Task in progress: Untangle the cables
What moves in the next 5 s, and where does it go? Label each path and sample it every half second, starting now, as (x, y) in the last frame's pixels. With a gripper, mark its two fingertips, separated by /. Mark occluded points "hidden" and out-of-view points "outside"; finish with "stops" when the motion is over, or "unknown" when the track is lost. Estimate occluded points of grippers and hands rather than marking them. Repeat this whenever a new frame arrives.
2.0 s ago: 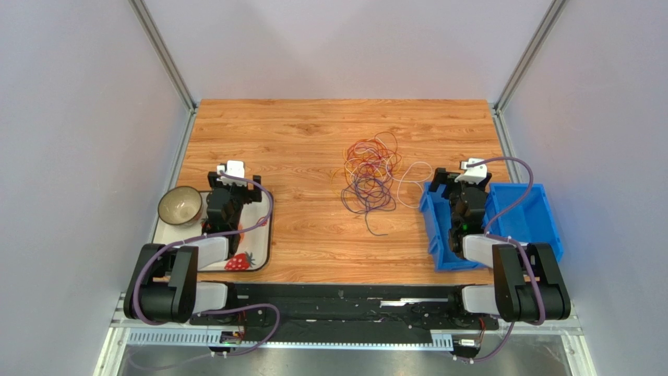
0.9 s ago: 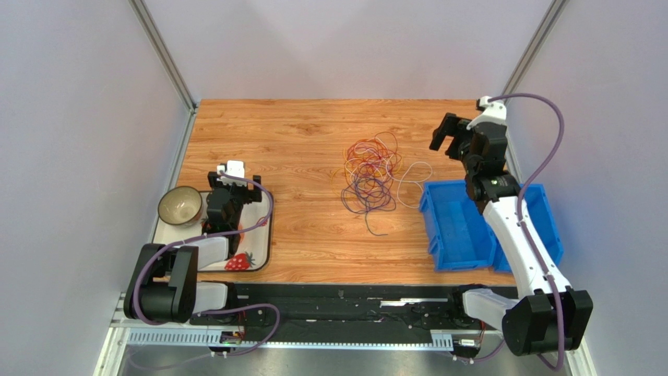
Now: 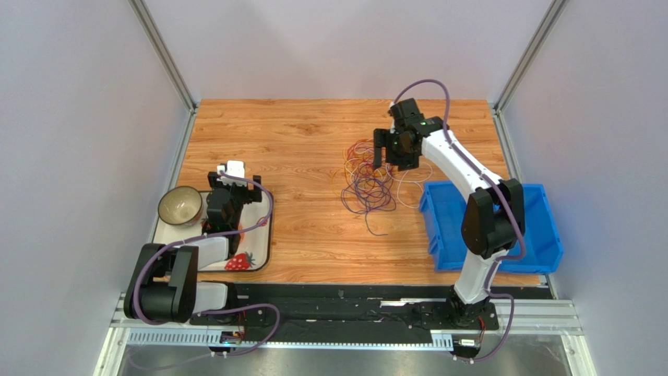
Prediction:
blue cable: (368, 185) (368, 185) (368, 185) (368, 185) (368, 185) (368, 185) (367, 183) (362, 173) (357, 161) (356, 167) (357, 144)
purple cable: (367, 198) (367, 198) (367, 198) (367, 198) (367, 198) (367, 198) (368, 198) (366, 194) (360, 190) stops
robot's left gripper: (227, 175)/(255, 177) (210, 163)/(239, 157) (217, 176)/(241, 163) (227, 167)/(253, 155) (271, 196)/(296, 193) (301, 201)/(324, 202) (305, 195)/(327, 196) (315, 179)/(335, 182) (323, 173)/(343, 176) (350, 162)/(350, 162) (320, 99)/(320, 99)
robot's right gripper: (375, 168)/(398, 169) (354, 168)/(375, 168) (350, 169)/(371, 169) (351, 168)/(372, 169) (353, 170)/(375, 172) (348, 166)/(365, 168) (354, 174)/(354, 174) (348, 125)/(348, 125) (354, 110)/(354, 110) (354, 113)/(354, 113) (404, 97)/(404, 97)

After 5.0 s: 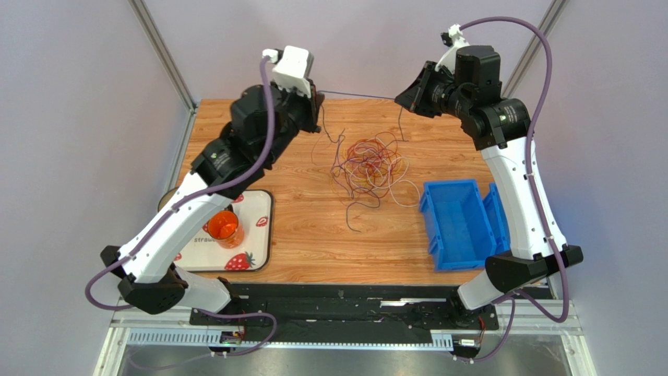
blue cable: (357, 142) (356, 129) (380, 90) (383, 95) (400, 111) (422, 114) (468, 123) (503, 162) (516, 193) (518, 204) (516, 207)
robot's left gripper: (319, 94)/(319, 94) (330, 68)/(330, 68) (315, 19)/(315, 19) (336, 90)/(336, 90) (372, 122)/(380, 126) (357, 144)/(379, 151) (296, 184)/(318, 190) (274, 213)/(293, 217) (265, 225)/(284, 229) stops
robot's right gripper: (401, 98)/(401, 98) (400, 88)/(400, 88) (439, 54)/(439, 54) (411, 73)/(411, 73) (420, 71)/(420, 71) (451, 65)/(451, 65) (501, 77)/(501, 77) (552, 114)/(552, 114) (570, 139)/(570, 139) (580, 156)/(580, 156) (554, 176)/(554, 176)

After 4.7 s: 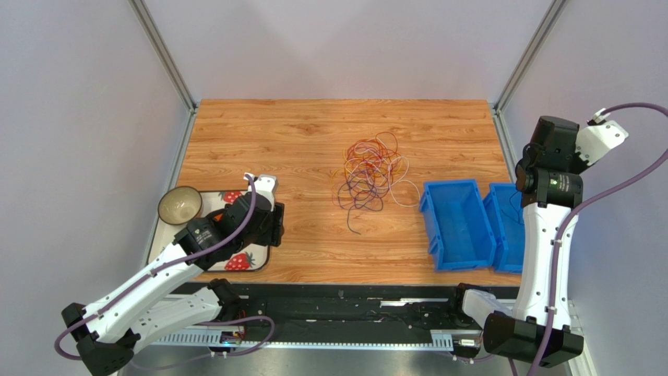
blue cable: (517, 206) (515, 209) (514, 212) (515, 222) stops
robot's left gripper: (265, 226)/(282, 230) (266, 228)/(284, 232) (266, 228)/(283, 232) (266, 227)/(283, 232) (268, 225)/(286, 230) (266, 225)/(283, 230) (261, 226)/(278, 230) (261, 226)/(277, 229) (261, 225)/(277, 229) (268, 220)/(284, 223) (332, 171)/(349, 177)
robot's right gripper: (566, 171)/(566, 171) (548, 171)/(548, 171) (534, 180)/(536, 183) (519, 159)/(534, 177) (448, 140)/(465, 149) (399, 141)/(415, 146) (388, 140)/(402, 145) (378, 135)/(392, 137) (379, 143)/(385, 143) (374, 138)/(374, 138) (362, 113)/(362, 113)

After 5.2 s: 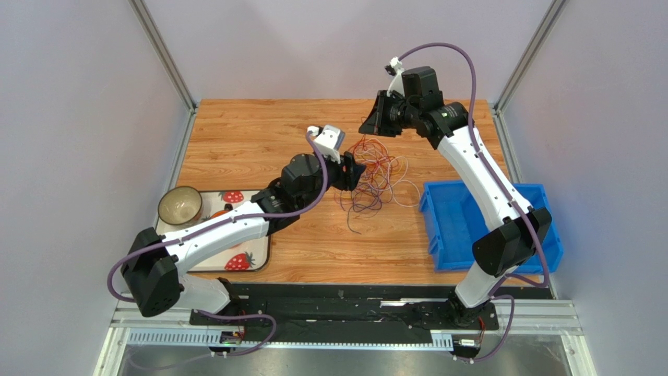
red cable: (373, 158) (374, 154) (375, 152) (378, 149) (383, 136) (391, 125) (398, 115) (401, 141) (431, 160) (457, 194) (464, 208)
robot's left gripper: (349, 158)/(365, 165) (357, 157)/(378, 168) (358, 147)/(380, 157) (356, 130)/(378, 138) (333, 123)/(355, 128) (324, 132)/(344, 136) (331, 129)/(334, 129) (354, 121)/(354, 121) (402, 139)/(402, 139) (441, 172)/(441, 172) (457, 182)/(457, 182)
robot's right gripper: (361, 129)/(361, 129) (367, 114)/(367, 114) (369, 118)/(369, 118) (381, 108)/(381, 108) (407, 94)/(407, 94) (435, 85)/(435, 85) (430, 79)/(430, 79) (438, 84)/(438, 84) (451, 111)/(451, 111) (467, 149)/(467, 149) (474, 172)/(474, 172)

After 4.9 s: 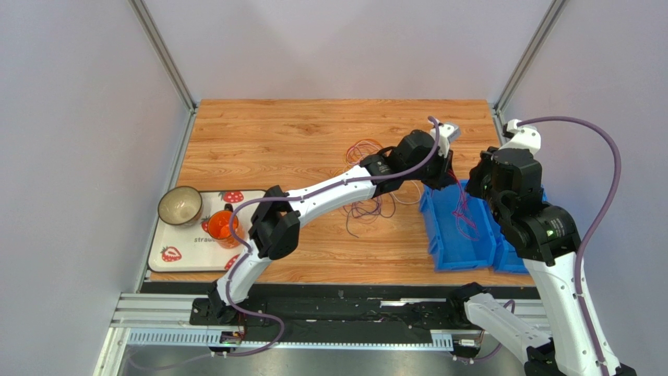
robot's left gripper: (457, 181)/(457, 181) (459, 187)/(459, 187) (458, 188)/(458, 188) (450, 197)/(450, 197) (449, 199)/(449, 199) (450, 200)/(450, 200) (448, 196)/(448, 196) (449, 199)/(449, 199) (448, 203)/(448, 203) (447, 206)/(447, 206) (435, 204)/(447, 213)
robot's right gripper: (473, 171)/(473, 171) (474, 180)/(489, 185) (469, 176)/(489, 183) (457, 186)/(477, 192) (452, 194)/(469, 199) (452, 197)/(463, 200) (451, 196)/(466, 200) (441, 195)/(456, 199) (443, 196)/(450, 198) (447, 193)/(447, 193) (463, 188)/(463, 188)

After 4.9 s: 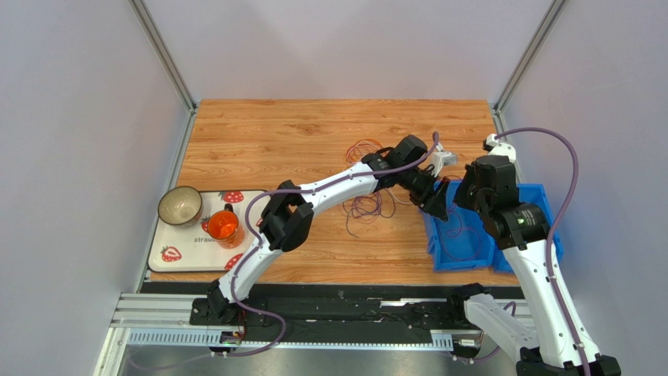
red cable: (457, 215) (456, 207) (455, 209) (454, 218) (454, 229) stops
robot's left gripper: (438, 211)/(447, 218) (427, 186)/(441, 195) (383, 150)/(400, 157) (312, 171)/(333, 178) (266, 212)/(287, 217) (252, 219)/(274, 224) (253, 218)/(275, 224) (253, 218)/(274, 224) (253, 218)/(274, 224) (257, 213)/(279, 219) (303, 188)/(325, 193)
robot's right gripper: (459, 190)/(459, 190) (474, 185)/(474, 185) (484, 188)/(484, 188) (471, 207)/(471, 207) (457, 220)/(457, 220) (454, 202)/(472, 210) (464, 195)/(468, 197) (457, 222)/(457, 222) (452, 229)/(452, 229) (459, 184)/(463, 186) (441, 198)/(450, 202)

